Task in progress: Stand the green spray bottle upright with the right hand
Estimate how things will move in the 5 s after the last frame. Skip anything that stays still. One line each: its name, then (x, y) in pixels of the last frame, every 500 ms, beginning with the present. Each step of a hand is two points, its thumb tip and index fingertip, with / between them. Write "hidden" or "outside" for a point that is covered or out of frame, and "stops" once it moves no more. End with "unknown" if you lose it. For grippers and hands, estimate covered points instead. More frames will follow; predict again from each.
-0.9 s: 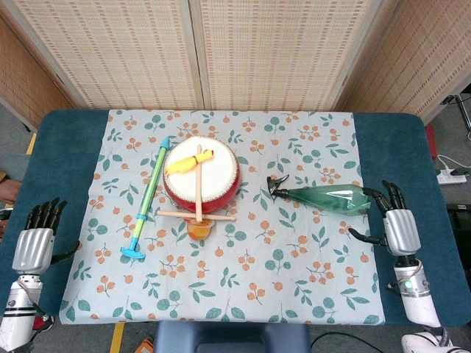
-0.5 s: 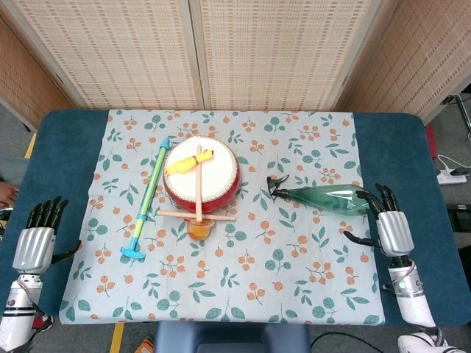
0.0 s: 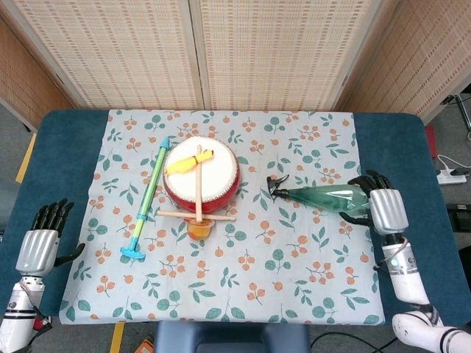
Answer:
green spray bottle: (327, 199) (327, 199) (325, 193) (326, 190) (323, 187) (318, 174) (310, 184) (293, 198) (277, 201) (269, 204) (267, 210)
left hand: (84, 244)/(73, 203) (82, 243)/(70, 201) (82, 240)/(68, 199) (84, 241)/(71, 200) (87, 241)/(74, 200) (91, 242)/(78, 201) (93, 238)/(80, 198) (94, 232)/(77, 192) (93, 226)/(72, 188) (96, 223)/(76, 186) (100, 222)/(79, 186)
right hand: (340, 213)/(348, 182) (315, 205)/(307, 171) (300, 205)/(297, 174) (306, 201)/(303, 170) (304, 196)/(305, 167) (302, 183)/(313, 158) (303, 196)/(308, 168) (289, 211)/(291, 178) (272, 213)/(276, 181) (263, 215)/(264, 185) (260, 221)/(261, 193)

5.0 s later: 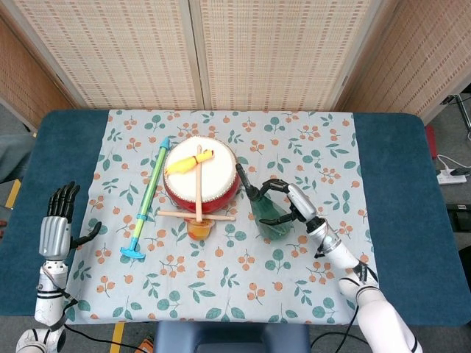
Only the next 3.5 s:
green spray bottle: (267, 210) (274, 212) (277, 215) (283, 218) (289, 221) (293, 221) (297, 220) (299, 219)
right hand: (260, 221)/(261, 193) (267, 222)/(267, 196) (270, 227)/(270, 198) (277, 230)/(278, 199) (286, 233)/(284, 201) (290, 233)/(288, 205) (297, 237)/(292, 207) (319, 242)/(312, 203)

